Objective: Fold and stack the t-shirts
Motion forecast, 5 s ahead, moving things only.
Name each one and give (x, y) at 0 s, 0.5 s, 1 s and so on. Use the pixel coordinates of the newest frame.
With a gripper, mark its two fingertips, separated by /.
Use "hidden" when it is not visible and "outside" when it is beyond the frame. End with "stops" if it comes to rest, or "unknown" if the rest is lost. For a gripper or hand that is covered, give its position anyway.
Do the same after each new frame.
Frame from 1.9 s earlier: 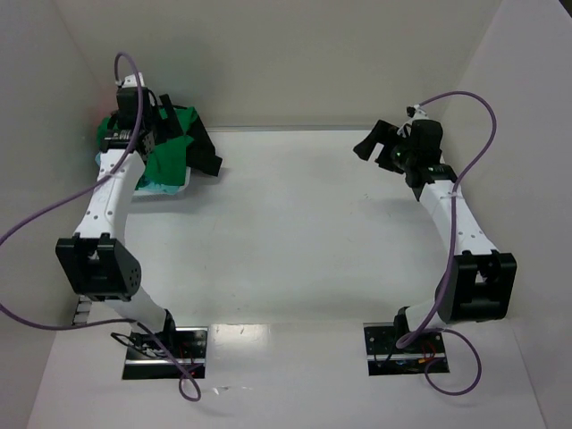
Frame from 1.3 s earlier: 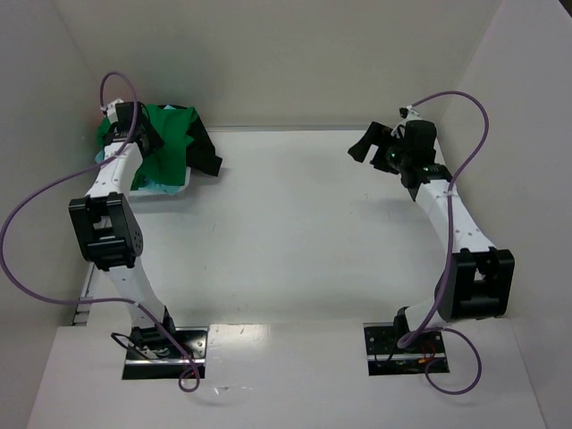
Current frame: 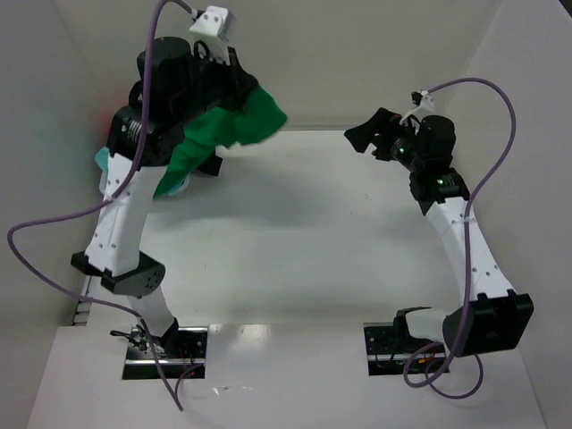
green t-shirt: (217, 131) (242, 163) (256, 174) (270, 185) (261, 164) (263, 190) (262, 200) (262, 206) (263, 205) (266, 209) (278, 217)
robot's left gripper: (254, 79)/(254, 79) (268, 186)/(268, 186) (282, 149)/(282, 149) (275, 99)/(275, 99) (262, 85)/(262, 85) (273, 104)/(273, 104) (274, 139)/(274, 139) (263, 135)/(263, 135) (264, 130)/(264, 130) (272, 143)/(272, 143) (267, 167)/(277, 168)
robot's right gripper: (346, 132)/(370, 138) (363, 137)/(389, 143) (309, 197)/(332, 197) (302, 198)/(325, 199) (294, 184)/(319, 183) (273, 191)/(297, 187) (295, 159)/(305, 156) (297, 179)/(320, 173) (293, 193)/(315, 186) (289, 177)/(294, 175) (288, 151)/(288, 151)

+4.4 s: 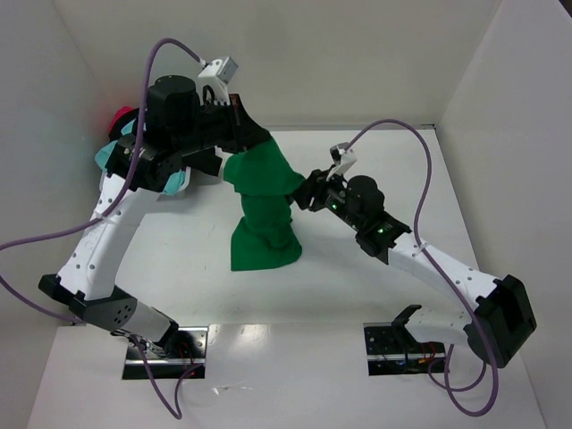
green t-shirt: (264, 206) (274, 219) (292, 212) (289, 212) (284, 217) (279, 223) (273, 229) (264, 234) stops
robot's left gripper: (271, 135)/(271, 135) (271, 166)/(274, 166) (256, 197)/(277, 195) (223, 190)/(246, 190) (229, 197)/(257, 204) (224, 182)/(251, 203) (217, 181)/(245, 201) (243, 208)/(267, 223) (253, 234)/(278, 246) (249, 232)/(275, 243) (248, 231)/(275, 242)
robot's right gripper: (288, 186)/(298, 182) (288, 154)/(288, 154) (288, 148)/(288, 148) (272, 151)/(272, 151) (253, 157)/(253, 157) (232, 152)/(232, 152) (236, 203)/(253, 199) (290, 173)/(315, 175) (301, 212)/(323, 216) (305, 226)/(326, 232) (305, 224)/(324, 230)

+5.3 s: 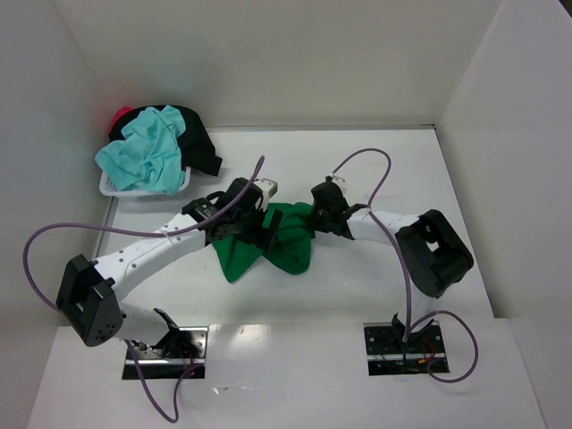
green t-shirt: (263, 234) (283, 226) (297, 222) (302, 219) (307, 211) (307, 212) (317, 208) (313, 215) (306, 224) stops
robot's left gripper: (247, 233)/(274, 244) (247, 234)/(273, 245) (246, 237)/(273, 248) (257, 251)/(283, 263) (252, 254)/(278, 261) (266, 250)/(285, 254) (268, 246)/(268, 246) (259, 207)/(259, 207) (262, 242)/(262, 242) (238, 195)/(256, 197) (269, 212)/(292, 219)
robot's right gripper: (309, 223)/(313, 224) (319, 207)/(319, 207) (345, 193)/(345, 193) (338, 174)/(338, 174) (336, 165)/(336, 165) (336, 165)/(336, 165) (337, 162)/(337, 162) (365, 141)/(365, 141) (347, 170)/(347, 170) (341, 169)/(341, 169) (337, 175)/(337, 175)

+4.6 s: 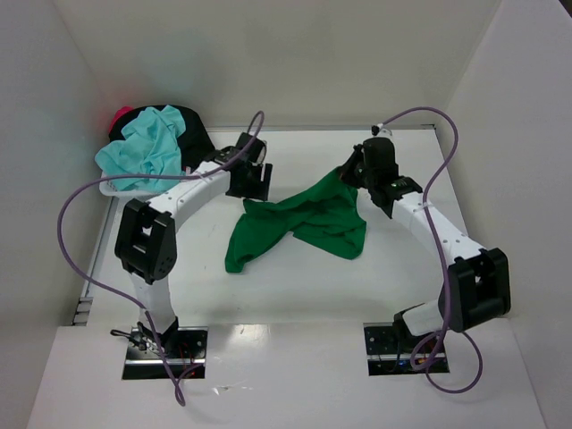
green t-shirt: (303, 221) (303, 221) (303, 221) (303, 221) (303, 221) (303, 221) (308, 180) (302, 180) (308, 237) (304, 264) (300, 227)
robot's left gripper: (243, 197)/(265, 200) (264, 216)/(286, 222) (266, 220)/(286, 227) (271, 218)/(289, 223) (274, 222)/(281, 224) (273, 216)/(273, 216) (227, 130)/(227, 130) (140, 150)/(140, 150) (156, 148)/(156, 148) (217, 187)/(217, 187) (219, 152)/(219, 152)
robot's right gripper: (339, 170)/(339, 170) (339, 173)/(339, 173) (341, 173)/(341, 173) (341, 174)/(341, 174) (341, 174)/(341, 174) (343, 173)/(343, 173) (386, 108)/(386, 108) (447, 111)/(447, 111) (446, 111)/(446, 111) (364, 183)/(364, 183) (362, 142)/(362, 142)

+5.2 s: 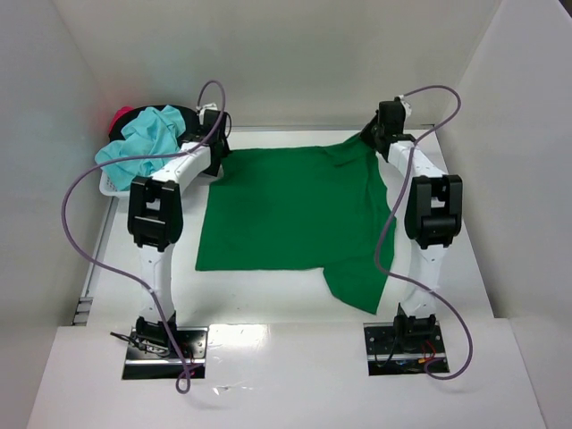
green t-shirt: (301, 214) (301, 214) (297, 210) (297, 210) (296, 210) (296, 209) (296, 208) (295, 214) (295, 224) stops
robot's left gripper: (220, 153)/(220, 153) (221, 145)/(221, 145) (221, 134)/(221, 134) (220, 139)/(220, 139) (218, 140)/(218, 140) (215, 140)/(215, 140) (215, 146)/(215, 146) (207, 152)/(207, 152) (205, 161)/(205, 161) (205, 166)/(205, 166) (206, 178)/(206, 178)
robot's right gripper: (363, 135)/(363, 135) (356, 143)/(360, 146) (353, 143)/(364, 150) (356, 152)/(366, 159) (359, 149)/(366, 153) (364, 152)/(364, 152) (379, 131)/(379, 131) (377, 150)/(377, 150) (357, 193)/(357, 193) (361, 200)/(361, 200) (364, 211)/(364, 211)

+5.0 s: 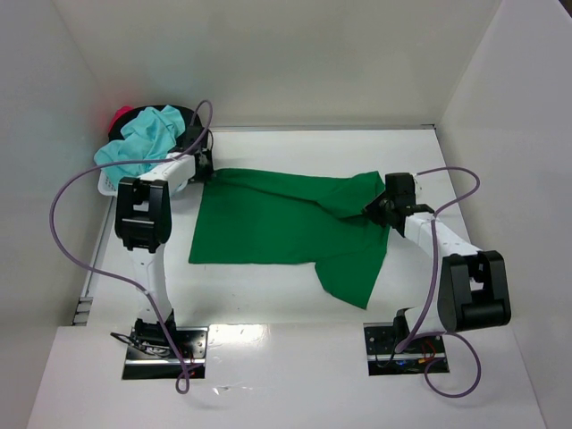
green t-shirt: (295, 226) (295, 228) (293, 229) (292, 219) (293, 214) (293, 209) (305, 207) (304, 195) (304, 204) (305, 209) (305, 210)
robot's left gripper: (206, 178)/(206, 178) (203, 182)/(203, 182) (194, 173)/(194, 173) (195, 156)/(195, 156) (196, 152)/(196, 152) (198, 149)/(198, 149) (219, 151)/(219, 151) (221, 116)/(221, 116) (220, 127)/(220, 127) (215, 155)/(215, 155) (215, 157)/(215, 157)
robot's right gripper: (364, 211)/(364, 211) (372, 206)/(372, 206) (379, 191)/(379, 191) (379, 162)/(379, 162) (380, 148)/(380, 148) (380, 131)/(380, 131) (401, 132)/(401, 132) (401, 127)/(401, 127) (391, 150)/(391, 150) (385, 164)/(385, 164) (380, 185)/(380, 185)

